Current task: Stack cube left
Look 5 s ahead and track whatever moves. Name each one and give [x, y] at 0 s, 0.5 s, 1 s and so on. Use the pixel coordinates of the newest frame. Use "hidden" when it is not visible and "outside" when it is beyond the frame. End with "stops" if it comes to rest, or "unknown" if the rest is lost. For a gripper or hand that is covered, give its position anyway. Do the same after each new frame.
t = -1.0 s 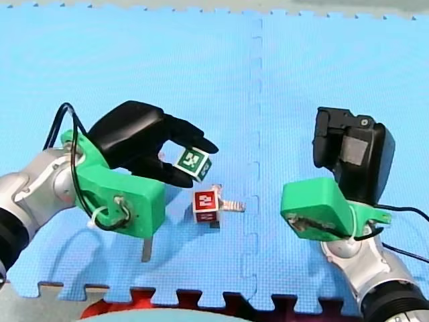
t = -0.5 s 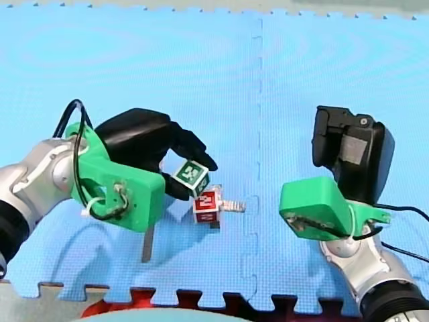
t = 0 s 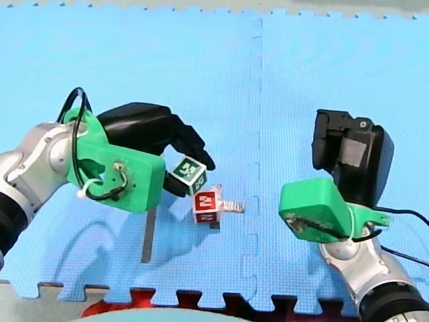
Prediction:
green cube with white markers: [189, 175] [188, 169] [195, 174] [200, 173] [202, 178] [202, 185] [200, 189] stops
robot's left hand: [165, 183] [164, 176] [171, 182] [180, 183] [181, 187] [181, 192] [178, 198] [177, 197] [179, 204] [183, 204] [182, 200]
robot's right hand: [305, 133] [303, 132] [303, 130] [303, 126] [304, 125] [303, 123] [303, 123] [301, 124] stops

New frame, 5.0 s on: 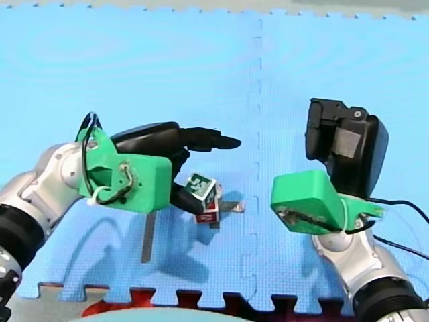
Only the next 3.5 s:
robot's left hand: [183, 201] [162, 168] [111, 140] [138, 106] [112, 108] [109, 107] [109, 92] [103, 84]
robot's right hand: [299, 122] [299, 127] [306, 133] [305, 135] [322, 134] [332, 134] [331, 133] [328, 134]

